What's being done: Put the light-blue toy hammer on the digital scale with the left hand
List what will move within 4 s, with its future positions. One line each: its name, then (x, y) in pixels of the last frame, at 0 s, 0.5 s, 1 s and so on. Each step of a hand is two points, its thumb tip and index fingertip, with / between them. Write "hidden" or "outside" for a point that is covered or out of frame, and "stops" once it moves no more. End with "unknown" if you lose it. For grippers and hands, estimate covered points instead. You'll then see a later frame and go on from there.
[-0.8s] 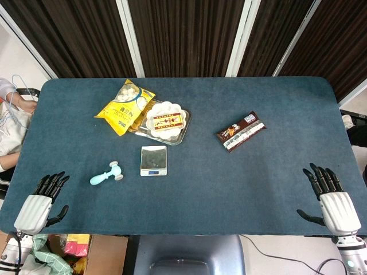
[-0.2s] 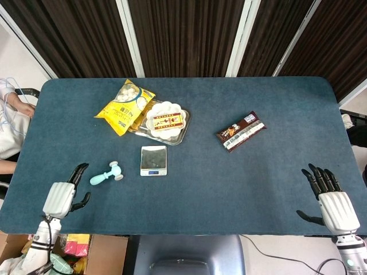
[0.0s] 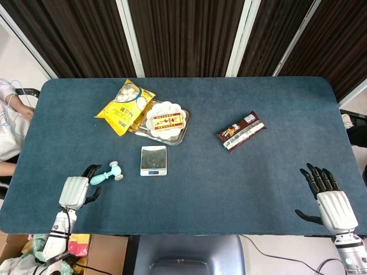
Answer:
light-blue toy hammer: (108, 174) (108, 174) (107, 170) (123, 151) (144, 153) (151, 156) stops
left robot hand: (100, 187)/(102, 166) (103, 184)/(104, 169) (103, 176)/(102, 166) (119, 159)/(118, 150) (139, 160)/(138, 150) (146, 163)/(147, 150) (143, 164)/(145, 145) (109, 178)/(107, 151) (76, 191)/(72, 162)
right robot hand: (295, 210)/(300, 169) (294, 213)/(298, 171) (295, 213)/(299, 171) (293, 213)/(296, 171) (298, 211)/(303, 169) (301, 211)/(307, 168) (301, 212)/(308, 169) (296, 215)/(300, 172) (291, 217)/(293, 175)

